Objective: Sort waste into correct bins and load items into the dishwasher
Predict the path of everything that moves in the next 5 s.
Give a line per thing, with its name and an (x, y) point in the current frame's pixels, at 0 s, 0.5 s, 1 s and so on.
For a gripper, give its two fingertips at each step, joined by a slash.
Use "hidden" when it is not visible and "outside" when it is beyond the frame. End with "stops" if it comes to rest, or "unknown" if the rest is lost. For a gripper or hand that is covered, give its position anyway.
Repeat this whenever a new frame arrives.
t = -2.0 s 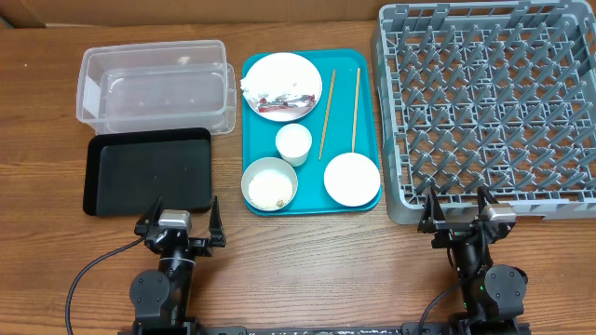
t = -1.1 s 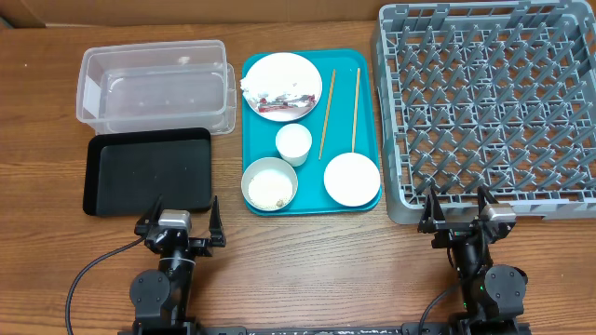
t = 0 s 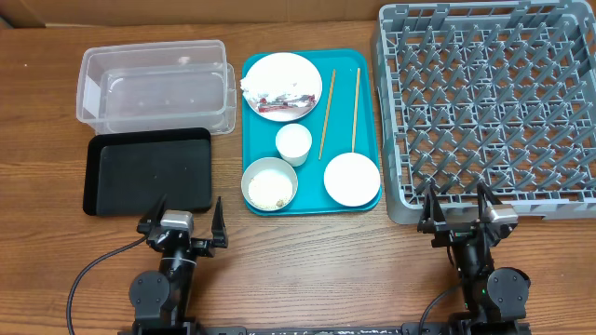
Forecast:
crumpled white napkin: (264, 88) (264, 88) (264, 88) (264, 88) (264, 88) hidden hidden hidden hidden hidden (183, 97)
red and silver wrapper: (286, 102) (286, 102) (286, 102) (286, 102) (286, 102) (286, 102) (286, 102) (285, 98) (284, 96) hidden (204, 87)
robot's left gripper: (169, 194)/(219, 199) (164, 186)/(218, 195) (156, 152)/(213, 163) (184, 110)/(235, 121) (260, 38)/(302, 64) (266, 62)/(297, 89) (269, 80)/(297, 107) (279, 93)/(292, 106) (285, 85)/(285, 86) (231, 37)/(231, 37) (184, 78)/(207, 73)
robot's right gripper: (429, 186)/(477, 183) (435, 182)/(490, 173) (432, 158)/(488, 147) (410, 132)/(461, 120) (397, 145)/(441, 138) (396, 151)/(440, 144) (400, 154)/(446, 149) (401, 153)/(447, 149) (401, 153)/(447, 149) (401, 157)/(446, 153) (401, 159)/(446, 155)

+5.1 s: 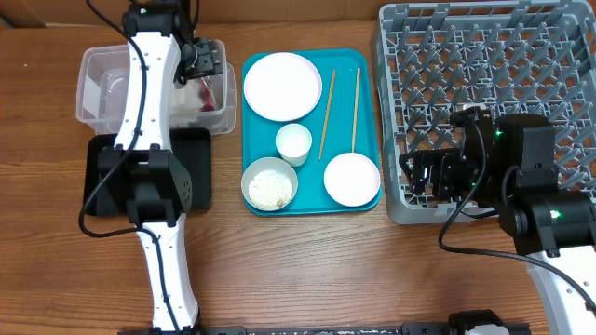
white cup: (293, 144) (293, 144) (293, 144) (293, 144) (296, 144) (301, 144) (307, 144) (313, 140) (321, 124) (331, 104) (337, 100)
robot's left gripper: (177, 80)/(217, 70) (177, 65)/(222, 56) (254, 73)/(296, 78) (275, 133)/(302, 136) (285, 148)/(294, 149) (285, 145)/(295, 145) (289, 142)/(291, 142) (298, 137)/(298, 137) (306, 120)/(306, 120) (318, 102)/(318, 102) (325, 102)/(325, 102)
robot's right gripper: (401, 159)/(446, 155) (401, 154)/(446, 150) (401, 156)/(446, 152) (401, 156)/(446, 152) (401, 156)/(446, 152) (401, 155)/(446, 151) (399, 154)/(444, 149) (381, 139)/(418, 127) (352, 134)/(368, 120) (334, 138)/(341, 118) (333, 126)/(340, 102)

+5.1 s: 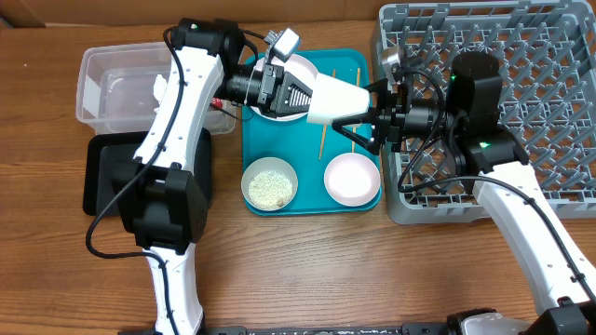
white cup: (338, 100) (336, 101) (380, 100) (428, 126) (438, 164) (423, 183) stops
robot's left gripper: (325, 102)/(325, 102) (325, 102)/(325, 102) (318, 107)/(321, 105) (280, 100)/(290, 99) (259, 76)/(276, 78) (256, 79)/(277, 82) (250, 88)/(272, 91) (290, 127)/(310, 129) (301, 162)/(310, 162) (287, 164)/(308, 163) (282, 166)/(307, 167)
robot's right gripper: (333, 124)/(340, 101) (337, 112)/(343, 94) (374, 95)/(382, 89) (435, 120)/(458, 134) (436, 160)/(464, 173) (414, 168)/(455, 183) (416, 130)/(462, 146) (418, 119)/(468, 135) stops

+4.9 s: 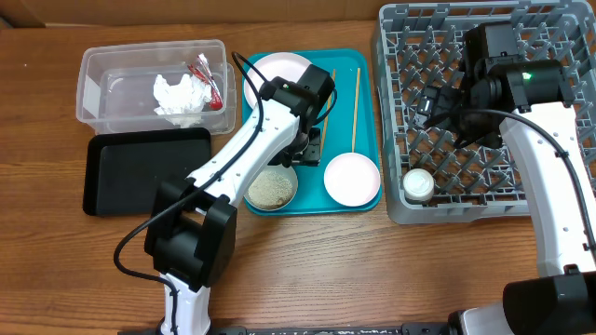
grey bowl: (269, 184) (268, 182) (265, 176) (257, 173) (230, 164) (207, 163) (201, 166) (197, 164) (179, 157) (174, 143) (171, 136)
white rice: (270, 189) (269, 187) (266, 182) (258, 178) (229, 169) (204, 168) (198, 171) (191, 170) (173, 174) (164, 182) (167, 182)
robot's left gripper: (282, 162)/(306, 162) (284, 181)/(298, 182) (291, 182)/(291, 182) (290, 174)/(290, 174) (257, 163)/(257, 163) (232, 156)/(232, 156) (219, 159)/(219, 159) (210, 155)/(210, 155) (182, 145)/(182, 145) (172, 134)/(172, 134) (163, 126)/(163, 126)

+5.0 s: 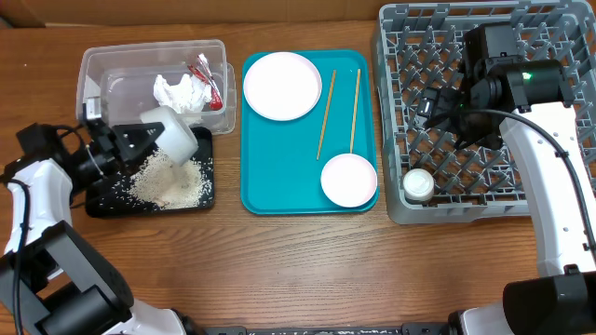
grey bowl: (170, 136) (183, 132) (237, 124) (261, 141) (274, 159) stops
robot's left gripper: (162, 126)/(162, 126) (155, 128)/(155, 128) (230, 119)/(230, 119) (296, 159)/(296, 159) (289, 164)/(304, 167) (303, 141)/(322, 145) (304, 146)/(332, 152) (307, 151)/(333, 157) (240, 116)/(276, 113) (169, 105)/(219, 92) (141, 107)/(190, 87)
robot's right gripper: (419, 119)/(469, 135) (419, 119)/(469, 135) (419, 118)/(469, 133) (418, 118)/(467, 133) (418, 117)/(467, 133) (415, 115)/(464, 131) (409, 111)/(457, 127) (407, 111)/(454, 127) (357, 108)/(398, 117) (295, 140)/(325, 147) (301, 152)/(313, 155)

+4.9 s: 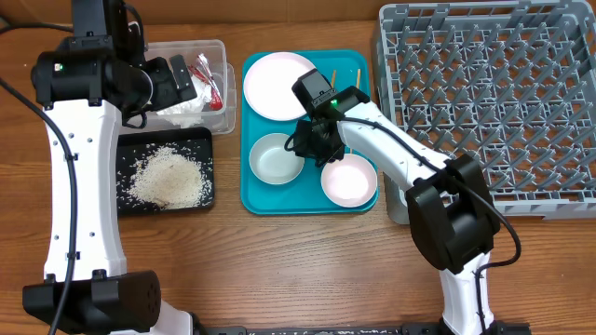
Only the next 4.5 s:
grey bowl: (277, 159) (278, 153) (290, 144) (397, 29) (421, 9) (423, 13) (427, 16) stops
robot's right gripper: (302, 152)/(315, 155) (305, 157)/(306, 157) (320, 147)/(321, 147) (455, 23)/(455, 23) (462, 2)/(462, 2) (444, 6)/(445, 6) (460, 13)/(460, 13) (452, 9)/(452, 9) (449, 10)/(449, 10) (445, 11)/(445, 11)

